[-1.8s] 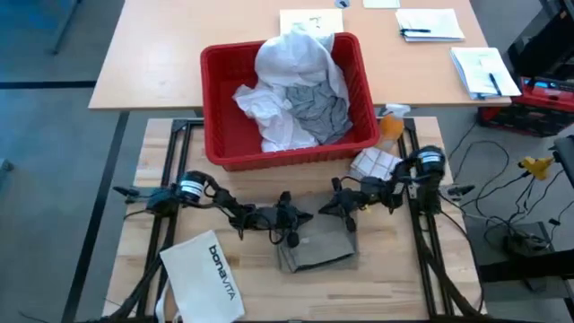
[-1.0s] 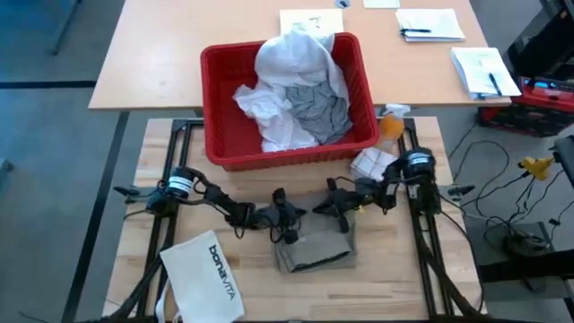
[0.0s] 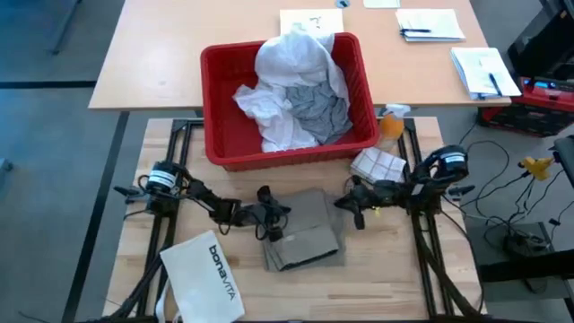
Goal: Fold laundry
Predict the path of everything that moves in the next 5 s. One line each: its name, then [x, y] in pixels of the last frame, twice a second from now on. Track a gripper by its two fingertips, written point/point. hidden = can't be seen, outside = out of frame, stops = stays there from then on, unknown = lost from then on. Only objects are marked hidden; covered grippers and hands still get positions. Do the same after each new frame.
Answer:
folded khaki shorts: [303, 229] [303, 228] [302, 228] [302, 228] [302, 228] [302, 228] [302, 228] [290, 226] [259, 220] [241, 217] [241, 217]
left gripper: [291, 208]/[291, 210] [290, 207]/[290, 209] [290, 207]/[290, 208] [296, 205]/[296, 207] [304, 203]/[304, 205] [311, 202]/[311, 204] [298, 212]/[298, 214] [283, 217]/[283, 219] [265, 214]/[265, 216] [258, 212]/[258, 214] [271, 205]/[271, 207]
right gripper: [334, 203]/[334, 205] [334, 202]/[334, 204] [335, 201]/[335, 203] [328, 200]/[328, 201] [318, 198]/[318, 200] [309, 196]/[309, 198] [308, 193]/[308, 195] stops

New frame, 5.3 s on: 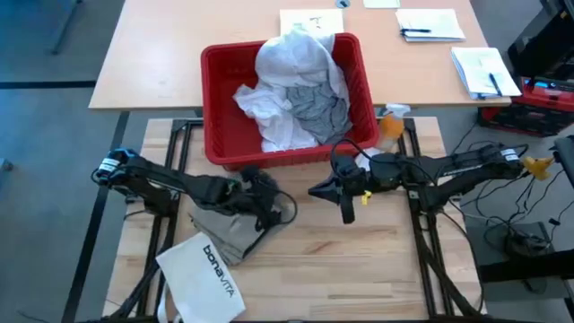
blue-grey garment: [319, 111] [319, 111] [319, 111] [320, 112] [320, 113] [321, 113] [319, 114] [318, 138] [316, 196] [326, 251] [332, 262]
white garment: [290, 89] [290, 89] [290, 89] [290, 89] [291, 89] [291, 89] [291, 88] [293, 88] [294, 89] [294, 89] [294, 100]
left gripper: [280, 196]/[280, 197] [276, 186]/[276, 188] [271, 127]/[271, 130] [265, 119]/[265, 123] [260, 112]/[260, 118] [261, 112]/[261, 118] [261, 111]/[261, 117] [261, 104]/[261, 109] [270, 100]/[271, 106] [296, 180]/[296, 187] [317, 220]/[316, 241]
right gripper: [308, 190]/[308, 193] [307, 187]/[307, 189] [313, 137]/[313, 140] [309, 115]/[313, 123] [307, 98]/[313, 108] [313, 100]/[315, 103] [322, 88]/[323, 91] [336, 125]/[337, 127] [349, 203]/[350, 207] [350, 229]/[348, 235] [347, 225]/[346, 229]

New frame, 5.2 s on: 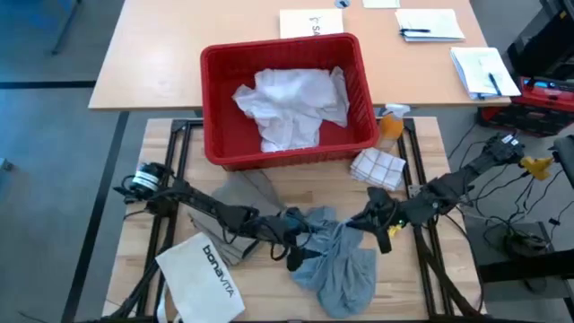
blue-grey garment: [333, 263] [331, 256] [329, 250] [318, 230] [302, 182] [303, 179] [302, 179] [302, 179] [308, 181] [321, 187] [326, 191]
left gripper: [323, 228]/[322, 255] [327, 222]/[327, 239] [332, 216]/[331, 224] [319, 200]/[319, 202] [303, 150]/[303, 153] [302, 147]/[302, 150] [301, 149]/[301, 152] [296, 150]/[296, 153] [294, 153]/[294, 160] [321, 165]/[320, 182] [336, 169]/[336, 190]
right gripper: [345, 223]/[345, 225] [346, 212]/[344, 216] [346, 202]/[343, 206] [348, 186]/[348, 198] [329, 210]/[332, 233] [316, 189]/[309, 204] [313, 188]/[309, 197] [324, 182]/[323, 185] [348, 165]/[348, 167] [346, 169]/[346, 172] [344, 174]/[344, 179]

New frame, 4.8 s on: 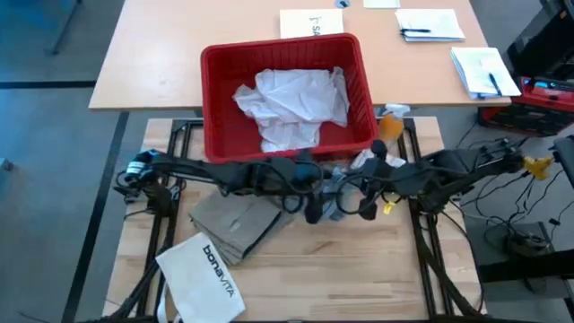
blue-grey garment: [329, 192] [318, 189] [307, 186] [300, 185] [300, 185] [300, 184] [300, 183] [304, 188] stops
left gripper: [339, 173]/[338, 197] [330, 159]/[330, 174] [322, 144]/[321, 151] [316, 135]/[316, 138] [316, 135]/[316, 138] [315, 133]/[315, 136] [310, 123]/[310, 126] [306, 125]/[304, 135] [302, 151]/[306, 169] [306, 188]/[323, 205] [315, 195]/[333, 206]
right gripper: [344, 172]/[344, 175] [342, 179]/[342, 186] [340, 185]/[339, 198] [327, 190]/[325, 209] [322, 188]/[318, 203] [319, 185]/[315, 196] [329, 181]/[327, 186] [335, 170]/[335, 172] [336, 151]/[336, 154] [331, 138]/[331, 141] [327, 138]/[327, 141]

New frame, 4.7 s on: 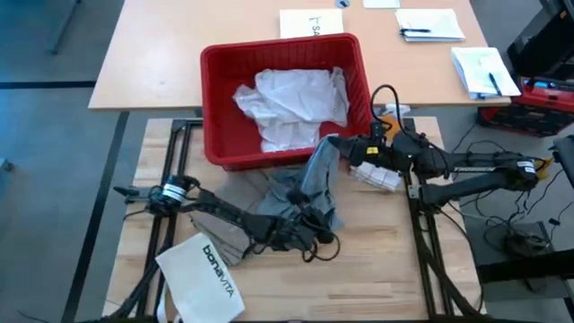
blue-grey garment: [306, 192] [305, 192] [305, 191] [306, 187] [308, 185] [312, 187] [313, 196] [308, 202] [302, 205] stops
left gripper: [314, 197]/[335, 210] [315, 193]/[331, 202] [314, 185]/[329, 197] [307, 171]/[323, 173] [308, 175]/[316, 173] [299, 176]/[303, 175] [295, 185]/[297, 187] [291, 196]/[291, 199] [284, 206]/[284, 209] [281, 209]/[281, 212] [288, 198]/[288, 200]
right gripper: [327, 137]/[327, 140] [327, 139]/[327, 142] [326, 140]/[326, 143] [328, 139]/[328, 142] [333, 138]/[333, 141] [343, 144]/[343, 147] [352, 167]/[352, 170] [352, 176]/[353, 188] [347, 178]/[351, 203] [338, 199]/[343, 219] [324, 209]/[323, 231]

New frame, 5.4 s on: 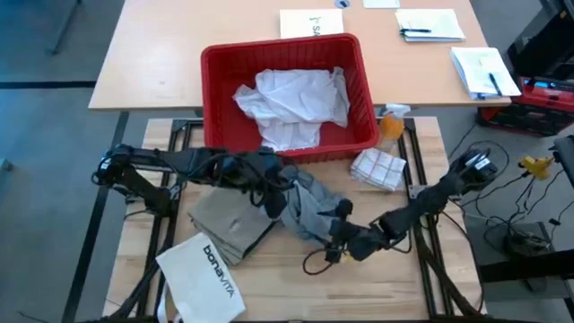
blue-grey garment: [306, 205] [304, 203] [304, 202] [303, 202] [306, 199] [309, 196] [311, 182] [313, 161] [299, 232] [289, 278] [287, 284]
left gripper: [294, 185]/[294, 188] [298, 169]/[298, 172] [298, 164]/[298, 167] [298, 165]/[298, 167] [294, 165]/[293, 168] [288, 165]/[288, 168] [286, 147]/[286, 150] [287, 117]/[287, 119] [270, 244]/[269, 246] [268, 319]/[266, 321] [280, 316]/[278, 319]
right gripper: [317, 214]/[313, 236] [319, 212]/[307, 228] [314, 210]/[304, 220] [316, 205]/[313, 209] [332, 188]/[331, 192] [350, 169]/[350, 172] [364, 147]/[364, 149] [373, 122]/[373, 125] outside outside [354, 303]/[355, 308]

